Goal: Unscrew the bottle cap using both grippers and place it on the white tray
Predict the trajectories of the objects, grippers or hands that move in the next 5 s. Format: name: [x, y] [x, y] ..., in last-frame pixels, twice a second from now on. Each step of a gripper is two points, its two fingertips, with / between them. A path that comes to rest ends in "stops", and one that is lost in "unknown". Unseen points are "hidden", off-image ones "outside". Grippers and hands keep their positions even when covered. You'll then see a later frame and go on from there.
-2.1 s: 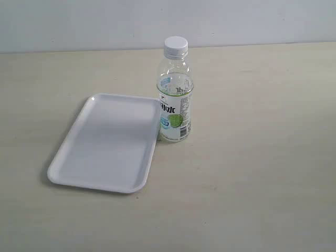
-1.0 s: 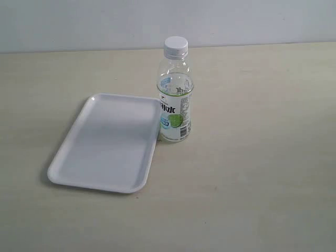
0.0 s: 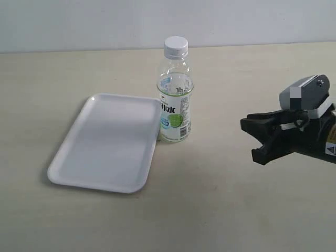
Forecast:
robot's right gripper: [239, 125]/[246, 120] [206, 136]/[222, 112] [184, 132]/[199, 108] [169, 129]/[185, 103] [162, 124]/[178, 98] [161, 125]/[178, 95] [160, 123]/[177, 94] [159, 121]/[176, 92] [157, 124]/[174, 96] [160, 118]/[172, 99] [159, 119]/[171, 99]

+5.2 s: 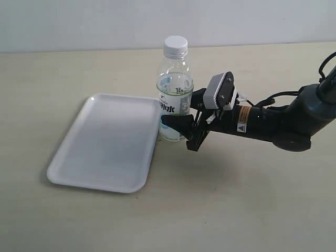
robot's left gripper: outside outside outside outside outside [29, 45]/[29, 45] [112, 26]/[113, 26] [127, 28]/[127, 28] [149, 33]/[150, 33] outside/[179, 16] [166, 30]/[188, 49]

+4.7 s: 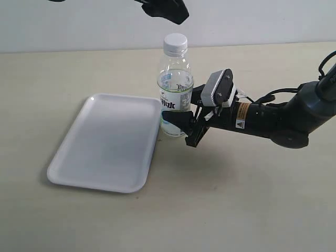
robot's left gripper: [168, 0]/[185, 22] [170, 37]/[192, 57] [170, 35]/[186, 50] [170, 36]/[186, 50] [168, 38]/[189, 47] [168, 37]/[190, 43] [169, 11]/[198, 23] [169, 23]/[171, 54] [179, 10]/[171, 45] [179, 9]/[176, 44] [174, 25]/[166, 58]

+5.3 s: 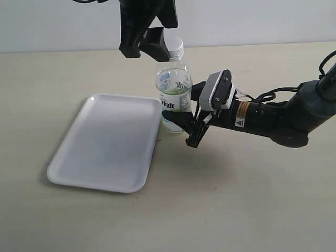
robot's left gripper: [173, 28]/[165, 61] [174, 34]/[166, 65] [172, 37]/[171, 59] [163, 44]/[181, 56] [160, 47]/[183, 54] [160, 47]/[183, 54] [146, 29]/[177, 48] [151, 3]/[159, 40] [163, 10]/[153, 50] [175, 33]/[165, 70] [174, 40]/[168, 63]

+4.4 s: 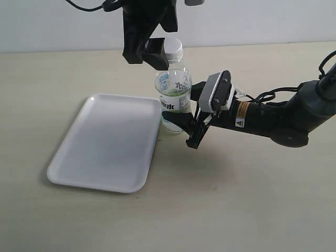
clear plastic bottle: [174, 91] [174, 91] [175, 91] [176, 90] [176, 89] [176, 89] [177, 86] [178, 85] stops
white bottle cap: [171, 48] [171, 48] [173, 47] [176, 46] [173, 37] [167, 23] [133, 35] [118, 92] [107, 144] [109, 141] [113, 139]
robot's left gripper: [172, 33]/[163, 69] [174, 40]/[168, 63] [169, 42]/[179, 60] [169, 42]/[189, 53] [166, 35]/[184, 47] [160, 10]/[176, 27] [128, 18]/[137, 40] [109, 100]/[115, 119] [110, 135]/[111, 153] [112, 129]/[114, 146] [114, 129]/[117, 146]

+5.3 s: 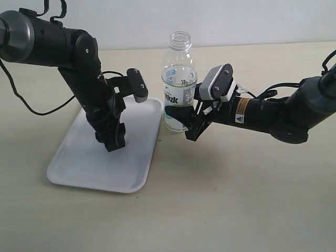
robot's left gripper: [116, 128]/[121, 147] [115, 126]/[121, 145] [110, 120]/[110, 120] [107, 122]/[108, 123] [107, 122]/[108, 123] [107, 123]/[107, 123] [107, 123]/[107, 123] [111, 115]/[111, 115] [122, 95]/[123, 96] [96, 99]/[96, 99] [5, 69]/[6, 69]
robot's right gripper: [165, 110]/[179, 92] [165, 109]/[179, 91] [166, 107]/[181, 90] [166, 103]/[186, 79] [167, 110]/[185, 84] [168, 107]/[186, 82] [198, 93]/[207, 71] [261, 94]/[272, 89] [269, 79]/[279, 91] [275, 81]/[277, 83] [305, 38]/[305, 38]

